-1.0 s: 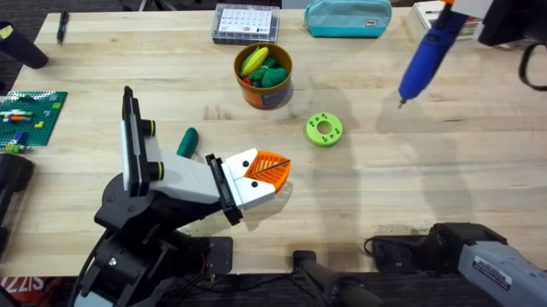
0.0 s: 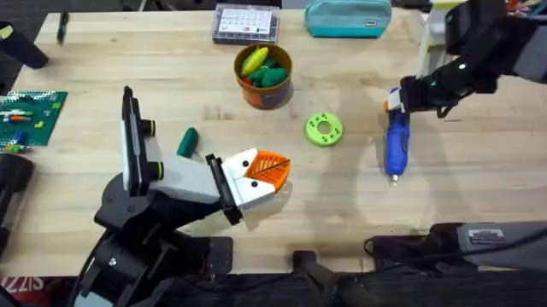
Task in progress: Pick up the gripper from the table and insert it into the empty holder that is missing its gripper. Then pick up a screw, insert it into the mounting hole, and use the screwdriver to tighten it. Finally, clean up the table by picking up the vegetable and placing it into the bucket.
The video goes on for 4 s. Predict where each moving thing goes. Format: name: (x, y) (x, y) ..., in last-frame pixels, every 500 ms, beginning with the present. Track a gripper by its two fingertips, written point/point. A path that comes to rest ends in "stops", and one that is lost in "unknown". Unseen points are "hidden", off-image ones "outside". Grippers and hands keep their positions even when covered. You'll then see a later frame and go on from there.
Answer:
right gripper: (385, 110)/(406, 116) (368, 125)/(402, 125) (365, 129)/(402, 126) (364, 132)/(403, 128) (365, 130)/(409, 129) (368, 130)/(407, 129) (368, 130)/(403, 129) (372, 130)/(400, 129) (375, 129)/(399, 133)

